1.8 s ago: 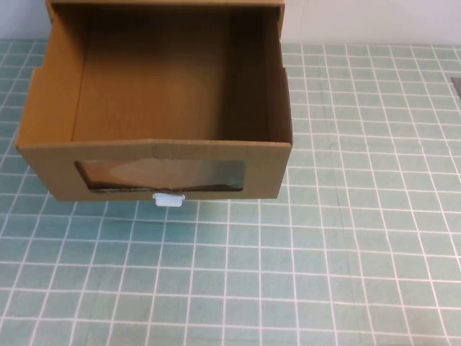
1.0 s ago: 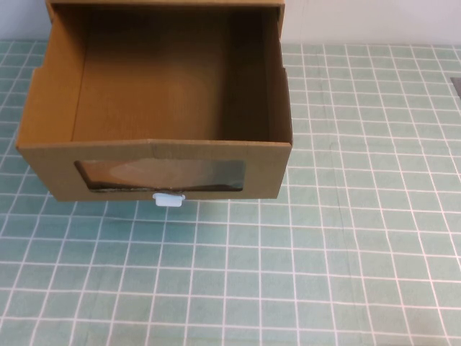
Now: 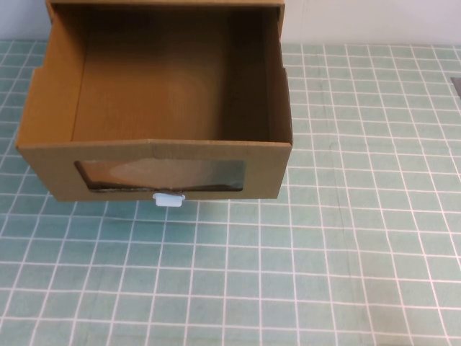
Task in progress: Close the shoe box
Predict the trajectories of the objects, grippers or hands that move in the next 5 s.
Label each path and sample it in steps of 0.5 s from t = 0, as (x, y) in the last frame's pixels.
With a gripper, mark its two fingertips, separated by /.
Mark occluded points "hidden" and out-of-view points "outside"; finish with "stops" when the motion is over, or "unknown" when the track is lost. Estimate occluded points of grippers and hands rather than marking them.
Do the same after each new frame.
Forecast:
brown cardboard shoe box drawer: (158, 103) (158, 103) (158, 103) (158, 103) (158, 103) (158, 103) (158, 103) (158, 103) (158, 103) (158, 103) (158, 89)
right gripper: outside outside outside outside outside outside (279, 119)/(283, 108) (177, 217)/(181, 207) (164, 220)/(170, 212) (165, 213)/(171, 206) (165, 181)/(172, 175)

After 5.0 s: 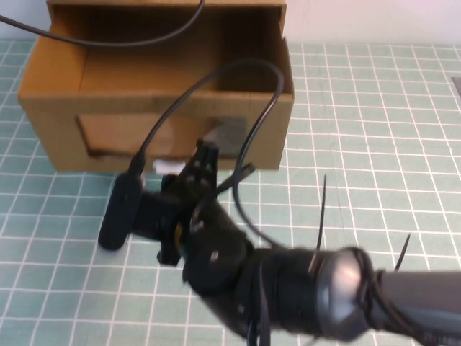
brown cardboard shoe box drawer: (158, 89) (161, 68) (164, 58) (158, 59) (155, 61) (156, 61) (161, 58) (161, 58) (159, 51) stops
right gripper: (165, 181)/(172, 175) (168, 132)/(175, 126) (167, 101)/(174, 95) (154, 101)/(160, 94) (146, 93)/(153, 86) (151, 71)/(158, 63) (157, 71)/(164, 63) (159, 45)/(165, 37) outside outside outside

